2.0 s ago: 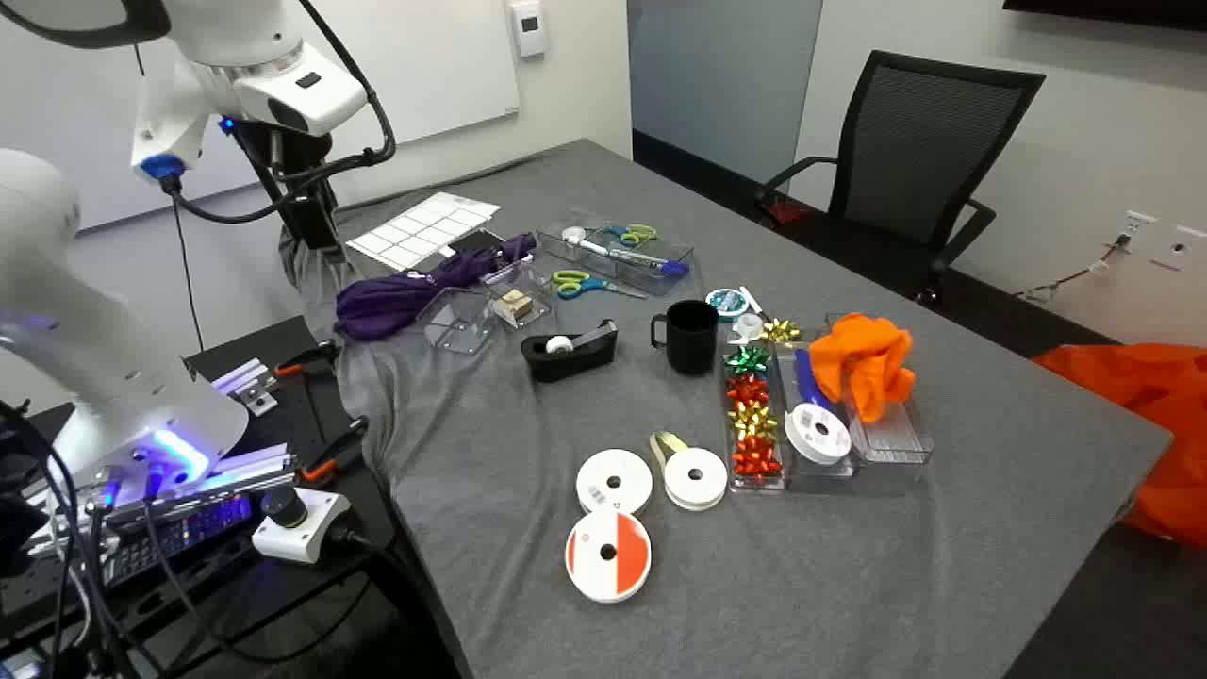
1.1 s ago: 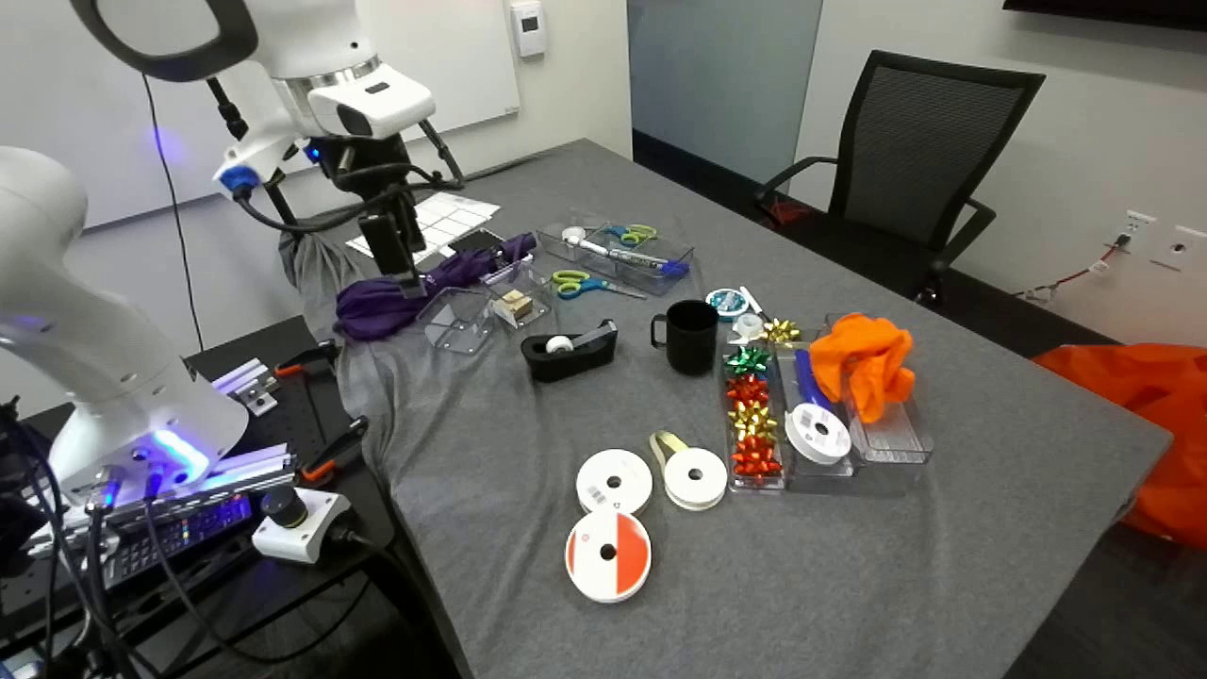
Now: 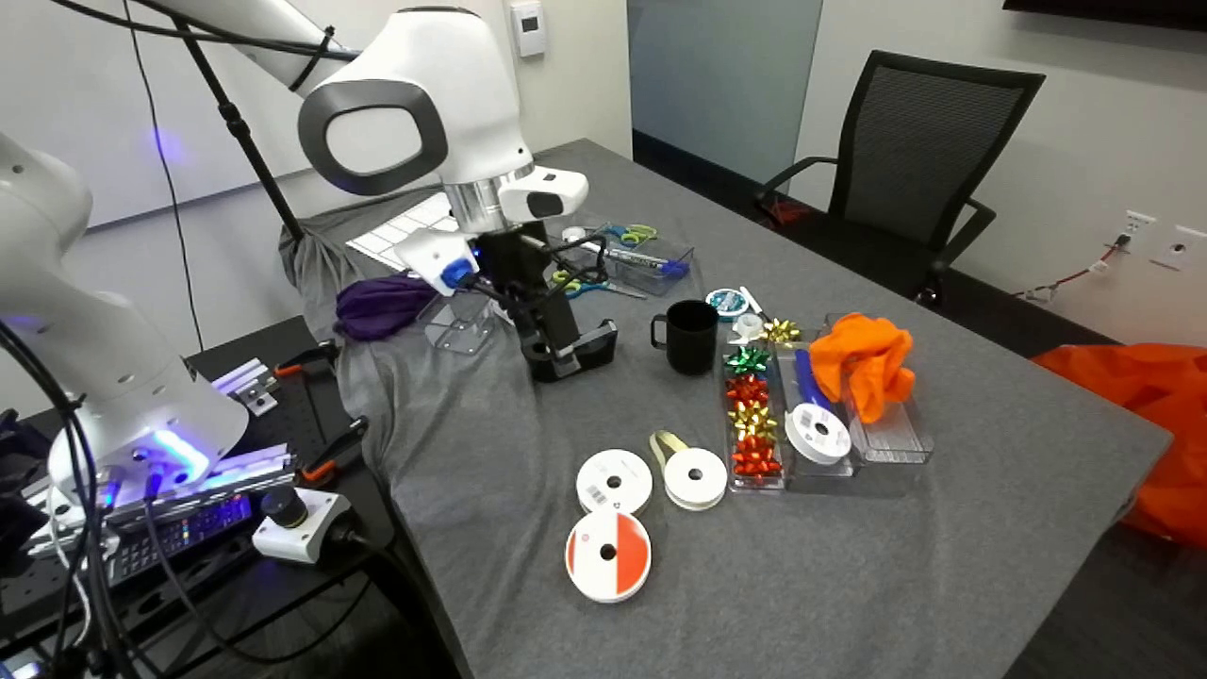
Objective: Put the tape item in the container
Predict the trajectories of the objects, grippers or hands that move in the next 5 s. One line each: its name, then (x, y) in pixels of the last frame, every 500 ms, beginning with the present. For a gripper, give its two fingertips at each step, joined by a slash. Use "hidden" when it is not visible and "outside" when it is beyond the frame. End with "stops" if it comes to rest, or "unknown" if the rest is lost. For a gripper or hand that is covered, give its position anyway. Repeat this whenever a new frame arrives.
red and white ribbon spool: (607, 556) (607, 556) (607, 556) (607, 556) (614, 560) (624, 567) (624, 581) (626, 586) stops
gripper: (568, 368)/(533, 344) (575, 402)/(547, 373) (571, 481)/(554, 442) (598, 525)/(582, 485) (614, 542)/(597, 505) (619, 538)/(609, 517) (614, 538)/(614, 537) (615, 537)/(615, 536) (618, 535)/(618, 534) (619, 533)/(613, 526) (613, 544)/(595, 523)

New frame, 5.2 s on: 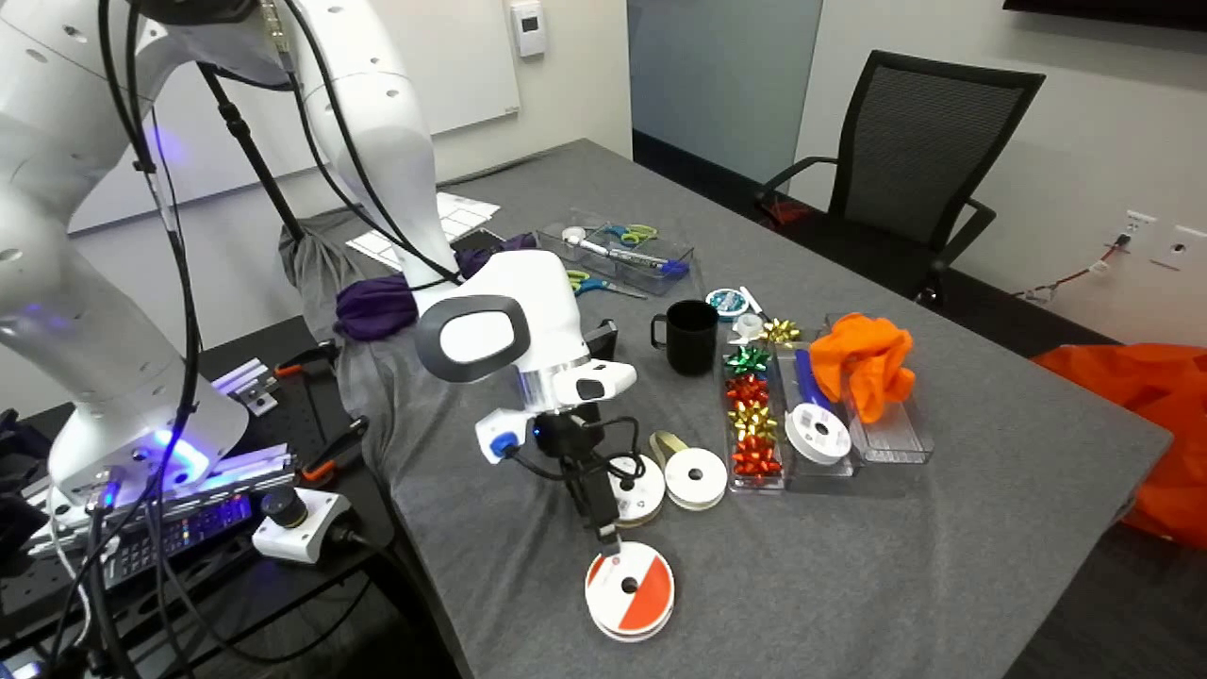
red and white ribbon spool: (630, 590) (630, 590) (634, 602) (644, 614) (651, 615) (647, 602) (619, 578) (571, 533) (532, 477) (522, 460) (522, 460)
gripper: (612, 548)/(590, 523) (625, 564)/(601, 537) (637, 583)/(619, 563) (637, 578)/(633, 573) (640, 573)/(639, 572) (638, 560)/(637, 559) (611, 540)/(610, 539) (558, 504)/(557, 503) (523, 438)/(522, 436) (522, 397)/(521, 395) (529, 444)/(516, 419)

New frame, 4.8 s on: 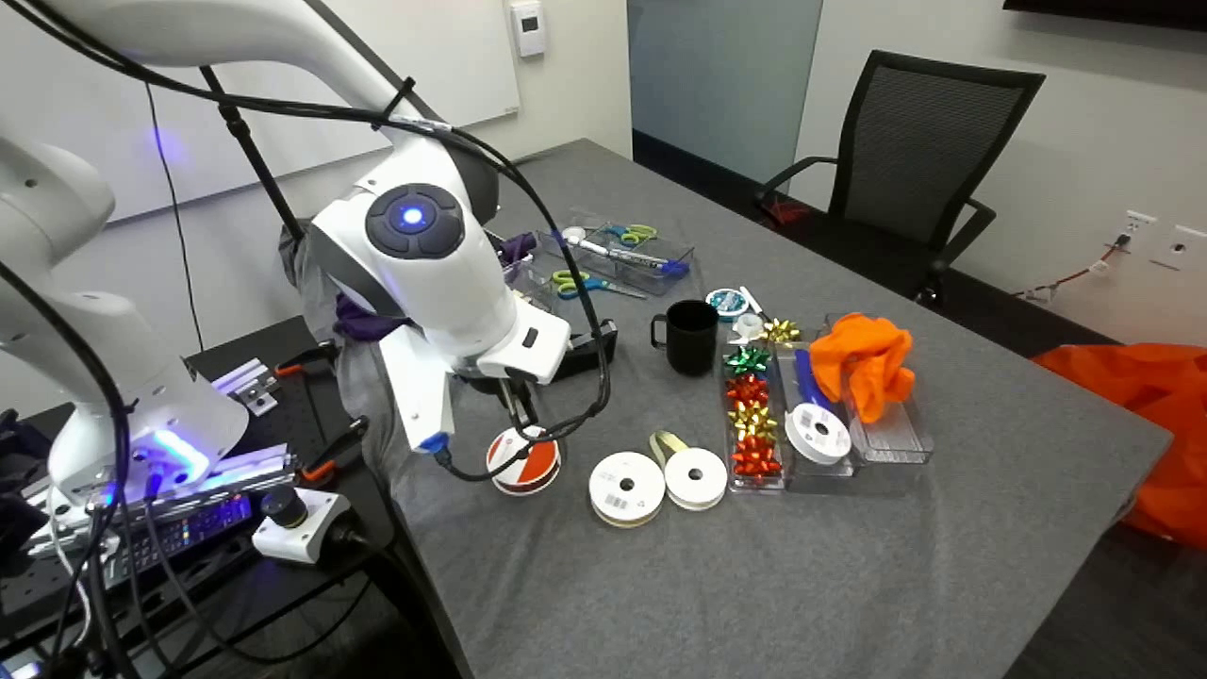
red and white ribbon spool: (522, 460) (522, 460) (522, 460) (522, 460) (522, 460) (530, 464) (530, 464) (537, 466) (528, 456) (517, 445) (509, 415)
gripper: (527, 420)/(520, 407) (538, 473)/(515, 433) (547, 505)/(517, 453) (543, 494)/(522, 454) (545, 488)/(532, 464) (569, 511)/(538, 464) (569, 508)/(540, 465) (563, 487)/(548, 465) (559, 474)/(557, 472) (535, 459)/(534, 458) (520, 424)/(519, 423)

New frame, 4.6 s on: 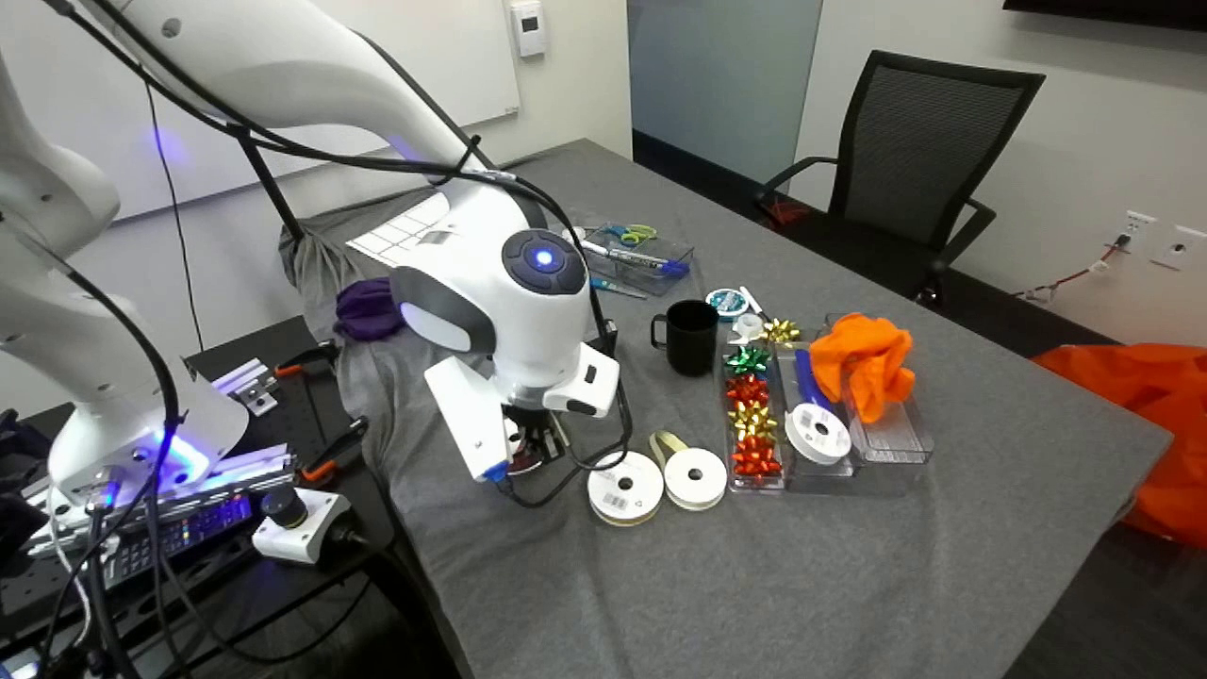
red and white ribbon spool: (515, 443) (507, 408) (499, 373) (495, 368) (478, 336) (462, 316) (447, 297) (451, 303) stops
gripper: (531, 452)/(530, 451) (519, 419)/(518, 418) (510, 366)/(510, 365) (507, 364)/(506, 363) (491, 326)/(491, 326) (463, 284)/(463, 283) (454, 280)/(454, 280) (467, 300)/(466, 299) (475, 312)/(464, 297) (483, 301)/(462, 276) (489, 312)/(461, 286)

